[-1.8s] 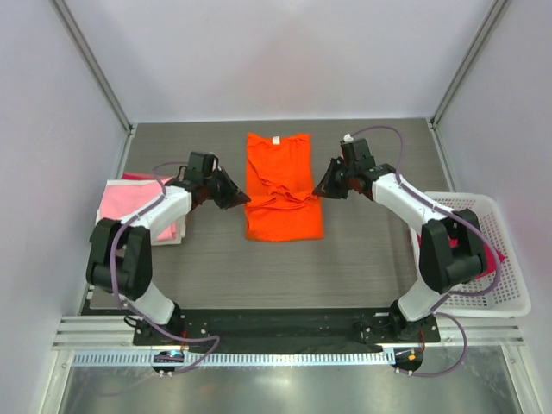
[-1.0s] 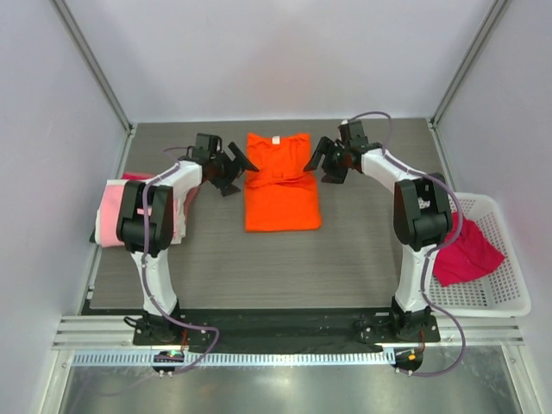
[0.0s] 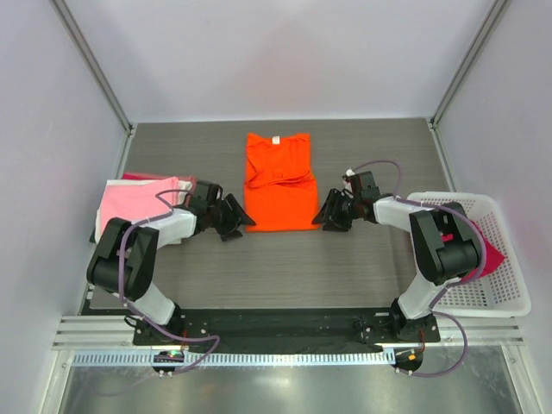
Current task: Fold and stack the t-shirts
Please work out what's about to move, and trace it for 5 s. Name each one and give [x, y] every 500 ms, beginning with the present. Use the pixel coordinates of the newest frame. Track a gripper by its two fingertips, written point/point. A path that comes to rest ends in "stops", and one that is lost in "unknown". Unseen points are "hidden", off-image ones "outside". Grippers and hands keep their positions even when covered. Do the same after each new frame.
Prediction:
orange t-shirt: [281, 184] [281, 184] [282, 190] [283, 215] [284, 222] [281, 211] stops
stack of folded shirts with pink shirt: [142, 210] [142, 210] [142, 210] [142, 210] [142, 210] [142, 210] [142, 210] [142, 210] [142, 210] [145, 210] [179, 204]
robot's left gripper: [242, 234]/[254, 223] [251, 228]/[252, 227] [249, 225]/[249, 225] [250, 236]/[250, 235] [249, 226]/[249, 226] [245, 187]/[245, 187] [232, 190]/[252, 173] [202, 195]/[223, 191] [184, 200]/[198, 201] [188, 205]/[189, 205] [220, 197]/[236, 196]
robot's right gripper: [313, 223]/[323, 228] [315, 226]/[315, 226] [319, 223]/[320, 224] [332, 227]/[333, 227] [331, 217]/[332, 217] [319, 184]/[320, 184] [314, 178]/[334, 188] [315, 200]/[330, 207] [314, 201]/[328, 207] [313, 200]/[323, 205] [303, 193]/[320, 201]

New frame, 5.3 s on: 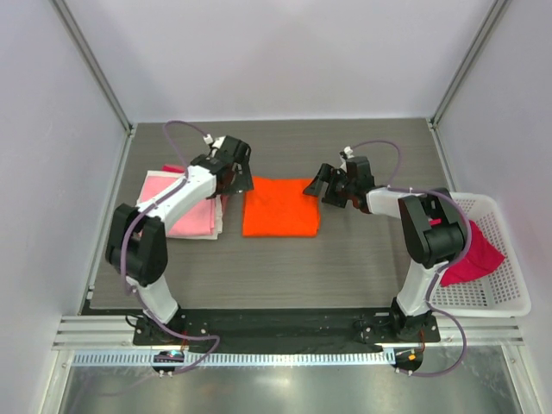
orange t-shirt: [281, 207] [281, 207] [282, 207] [283, 208] [284, 208] [283, 211] [262, 204] [228, 206] [191, 211] [169, 217] [172, 208]
robot's left gripper: [218, 195]/[245, 189] [239, 204]/[261, 197] [247, 197]/[264, 189] [262, 194]/[263, 194] [259, 196]/[260, 195] [259, 196]/[260, 195] [241, 190]/[242, 189] [196, 205]/[197, 205] [154, 197]/[155, 196] [129, 202]/[130, 201] [142, 189]/[143, 188]
robot's right gripper: [305, 192]/[323, 200] [307, 193]/[322, 198] [304, 190]/[318, 195] [307, 193]/[310, 194] [303, 191]/[321, 197] [308, 194]/[308, 194] [293, 195]/[294, 195] [257, 197]/[257, 196] [223, 198]/[224, 198] [195, 201]/[196, 201] [204, 181]/[205, 181]

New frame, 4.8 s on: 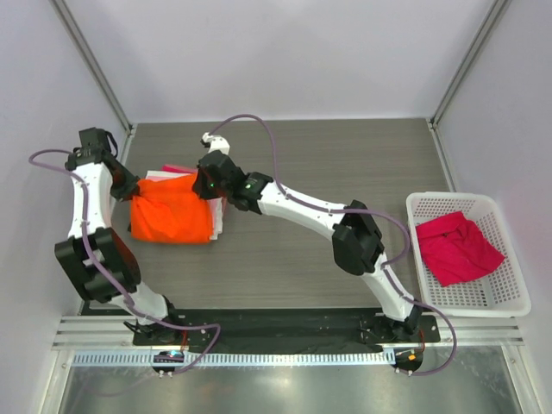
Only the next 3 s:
orange t-shirt: [172, 210] [173, 204] [173, 204] [173, 204] [173, 204] [170, 204] [151, 209]
stack of folded shirts with pink shirt: [179, 204] [179, 204] [179, 204] [179, 204] [179, 204] [176, 204] [158, 209]
robot's left gripper: [136, 196]/[137, 196] [134, 185]/[150, 168] [144, 153]/[170, 133] [234, 191]/[262, 184] [242, 200]/[270, 198] [229, 203]/[256, 200] [203, 211]/[228, 200]
robot's right gripper: [197, 187]/[197, 187] [201, 177]/[221, 176] [225, 178]/[247, 175] [321, 193]/[349, 197] [344, 216]/[373, 221] stops

